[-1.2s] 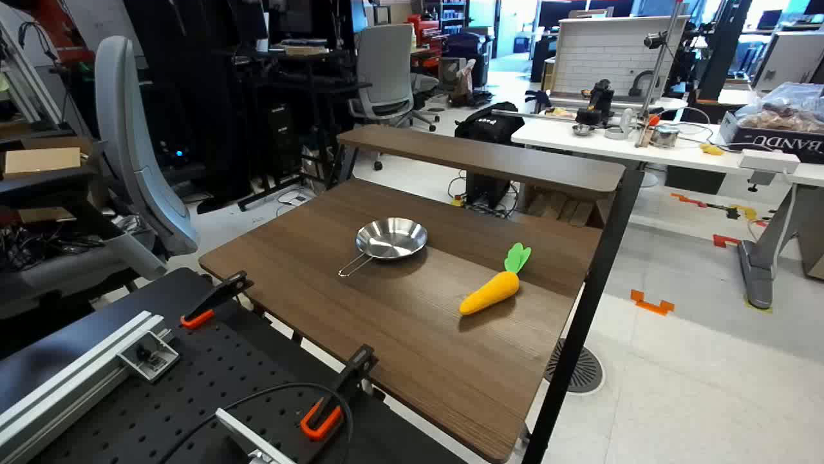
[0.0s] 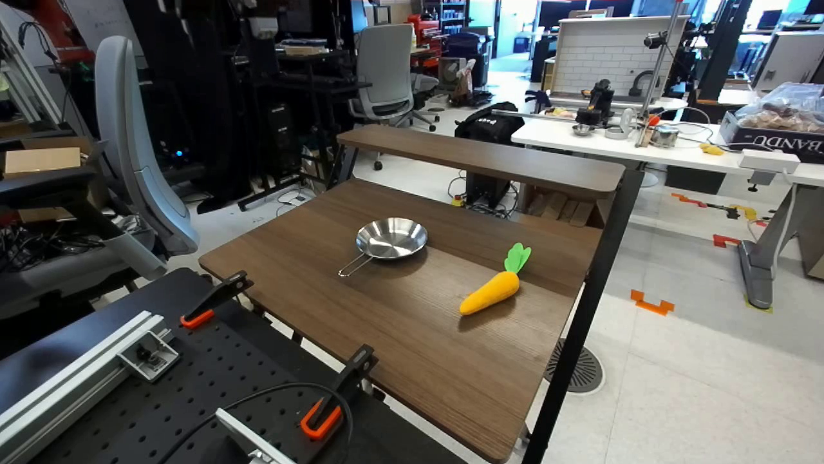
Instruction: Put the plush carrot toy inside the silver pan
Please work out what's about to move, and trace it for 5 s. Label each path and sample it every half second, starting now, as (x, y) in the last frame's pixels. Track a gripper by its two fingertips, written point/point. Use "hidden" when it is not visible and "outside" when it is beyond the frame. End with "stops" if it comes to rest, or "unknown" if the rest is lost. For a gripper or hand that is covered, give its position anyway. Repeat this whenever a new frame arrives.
orange plush carrot with green leaves: (496, 286) (496, 286) (496, 286) (496, 286) (496, 286) (496, 286) (495, 286) (490, 273) (482, 250) (459, 222) (422, 202)
gripper: (266, 68)/(215, 63) (351, 137)/(299, 125) (433, 196)/(380, 177) (495, 228)/(440, 208) (519, 254)/(467, 233) (522, 278)/(473, 257) (518, 298)/(474, 278) (508, 295)/(491, 287) (498, 272)/(492, 270) (469, 224)/(463, 223) (426, 204)/(421, 203)

